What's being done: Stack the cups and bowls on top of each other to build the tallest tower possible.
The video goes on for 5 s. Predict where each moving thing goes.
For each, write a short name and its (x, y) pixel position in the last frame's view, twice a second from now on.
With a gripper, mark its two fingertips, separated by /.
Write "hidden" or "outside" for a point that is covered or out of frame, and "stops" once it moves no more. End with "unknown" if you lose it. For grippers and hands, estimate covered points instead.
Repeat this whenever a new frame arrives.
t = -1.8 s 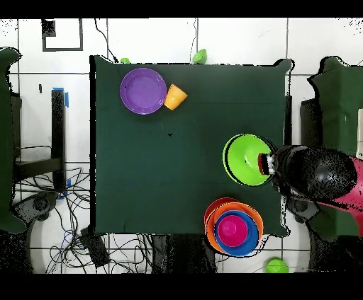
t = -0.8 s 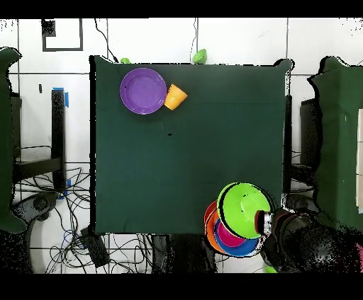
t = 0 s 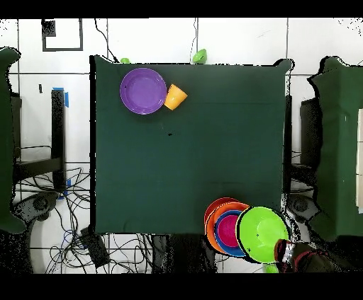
green bowl: (263, 235) (276, 235) (284, 244) (281, 260) (267, 267) (262, 268) (270, 264) (275, 270) (282, 282) (282, 289) (282, 281)
gripper: (287, 242)/(287, 242) (299, 245)/(299, 245) (308, 258)/(308, 258) (302, 275)/(302, 275) (284, 279)/(284, 279) (281, 276)/(281, 276) (287, 275)/(287, 275) (294, 281)/(294, 281) (306, 294)/(306, 294) outside (306, 292)/(306, 292)

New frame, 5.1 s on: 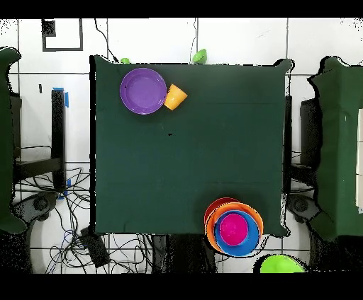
green bowl: (282, 278) (275, 272) (267, 272) (262, 274) (259, 275) (263, 274) (266, 275) (269, 274) (275, 270) (273, 261) (275, 252)
gripper: (306, 290)/(306, 290) (296, 279)/(296, 279) (286, 279)/(286, 279) (279, 279)/(279, 279) (279, 275)/(279, 275) (282, 275)/(282, 275) (288, 285)/(288, 285) (293, 292)/(293, 292) (301, 279)/(301, 279) (299, 267)/(299, 267) (301, 255)/(301, 255)

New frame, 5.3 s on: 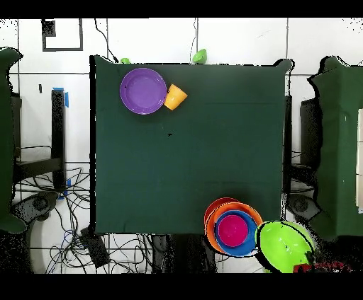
green bowl: (285, 247) (290, 246) (285, 247) (277, 246) (271, 246) (265, 247) (256, 244) (248, 239) (250, 235) stops
gripper: (310, 252)/(310, 252) (314, 251)/(314, 251) (308, 251)/(308, 251) (299, 250)/(299, 250) (292, 250)/(292, 250) (285, 253)/(285, 253) (273, 248)/(273, 248) (264, 242)/(264, 242) (263, 243)/(271, 243) (265, 246)/(278, 246) (260, 246)/(273, 246)

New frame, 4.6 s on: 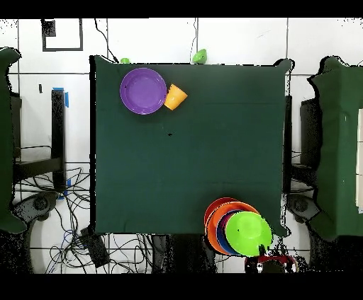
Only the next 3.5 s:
gripper: (263, 246)/(277, 246) (259, 246)/(273, 245) (256, 243)/(269, 241) (250, 227)/(264, 225) (243, 183)/(256, 184) (238, 155)/(250, 156) (233, 150)/(244, 151) (223, 144)/(234, 144)

